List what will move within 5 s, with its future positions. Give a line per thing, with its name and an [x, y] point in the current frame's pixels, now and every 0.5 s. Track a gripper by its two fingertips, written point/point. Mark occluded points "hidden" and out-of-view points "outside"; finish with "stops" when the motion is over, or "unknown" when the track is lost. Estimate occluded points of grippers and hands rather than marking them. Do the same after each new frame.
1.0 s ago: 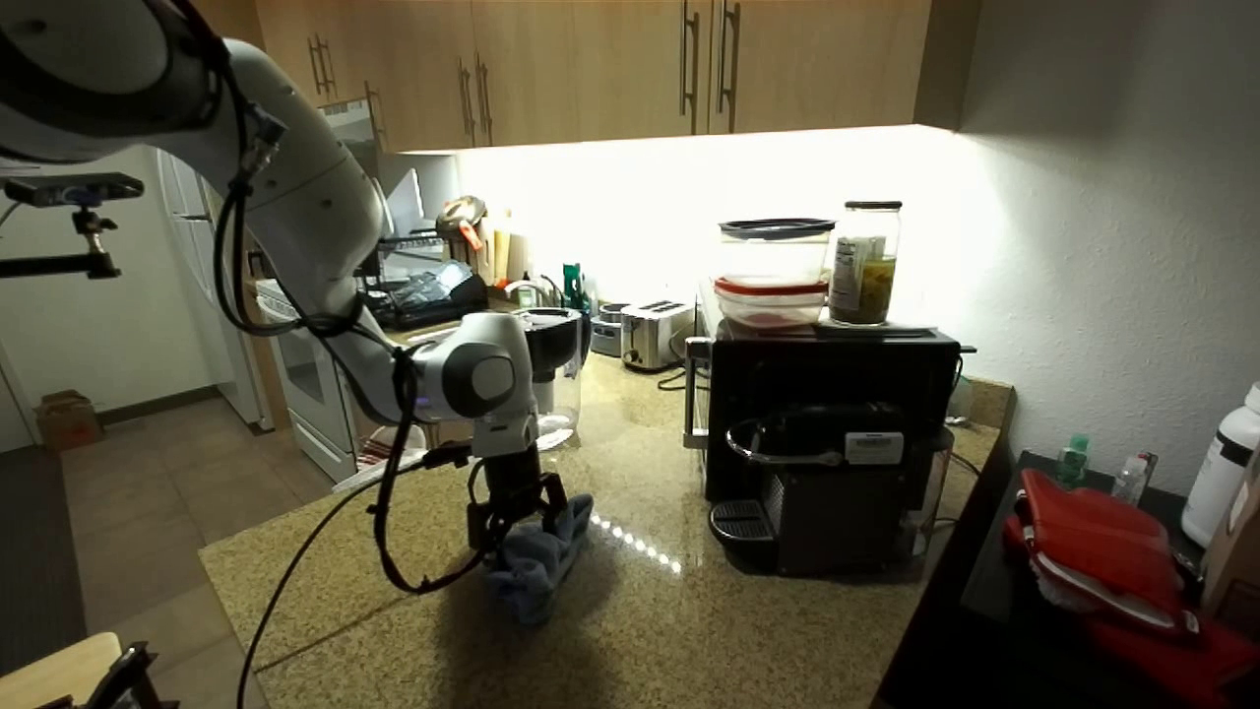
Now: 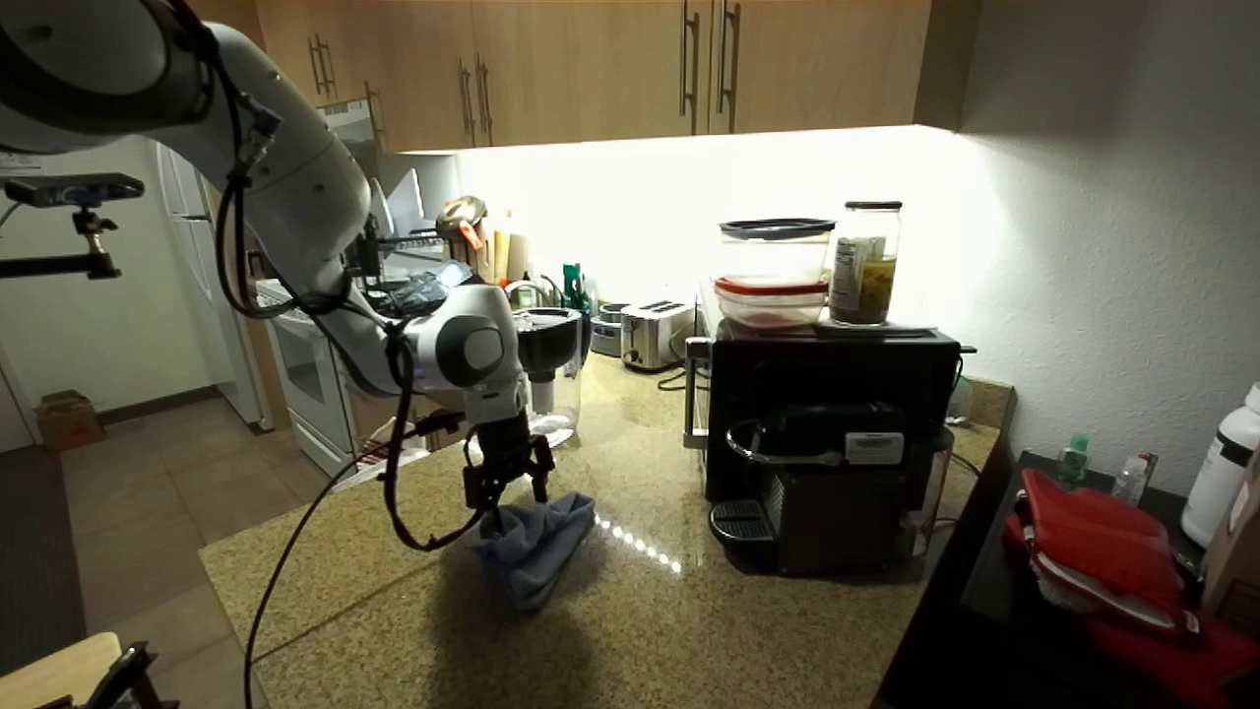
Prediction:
gripper: [499, 531]/[541, 504] [499, 508]/[539, 481] [498, 495]/[525, 466] [491, 484]/[504, 453] [507, 496]/[516, 470] [519, 516]/[526, 495] [515, 536]/[523, 517] [514, 549]/[523, 534] [514, 568]/[524, 554] [519, 566]/[531, 548] [526, 585]/[538, 556]

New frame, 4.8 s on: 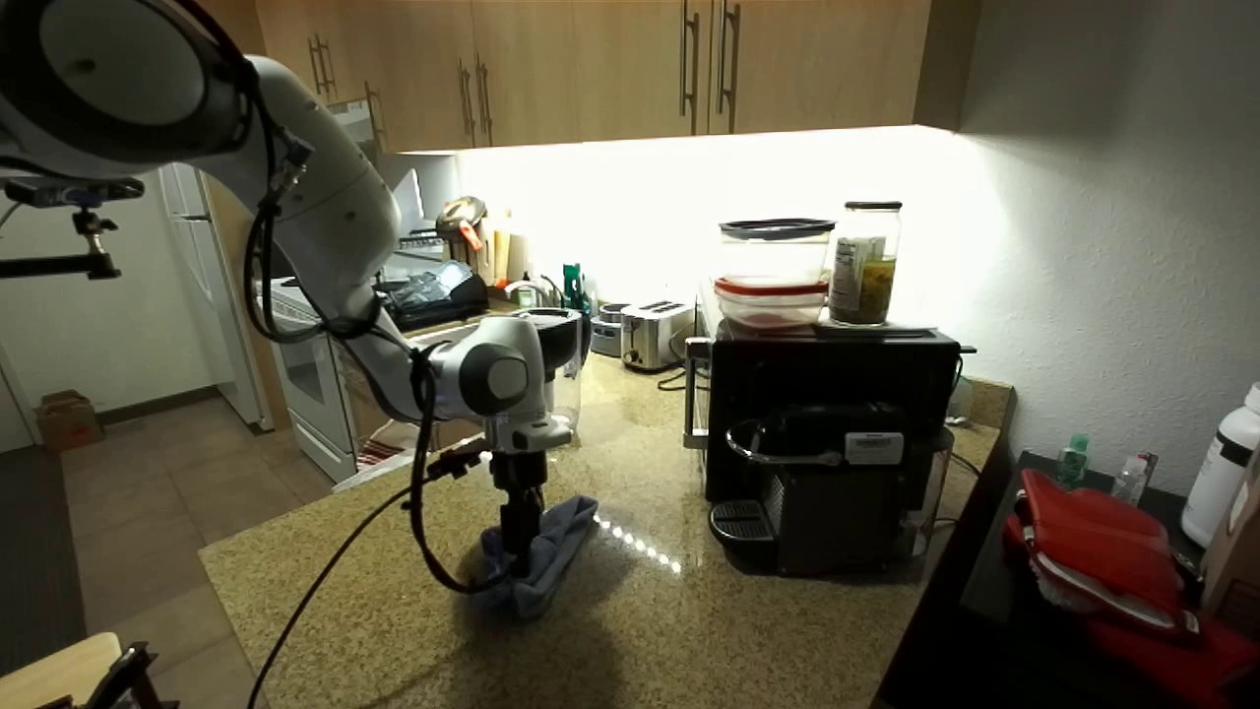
gripper: [522, 577]/[535, 552] [529, 588]/[541, 556] [527, 579]/[542, 545] [526, 512]/[540, 480] [498, 480]/[506, 449] [432, 479]/[431, 452] [458, 485]/[443, 462] [471, 477]/[441, 455] [468, 470]/[433, 450] [460, 441]/[426, 422] [455, 415]/[421, 397]

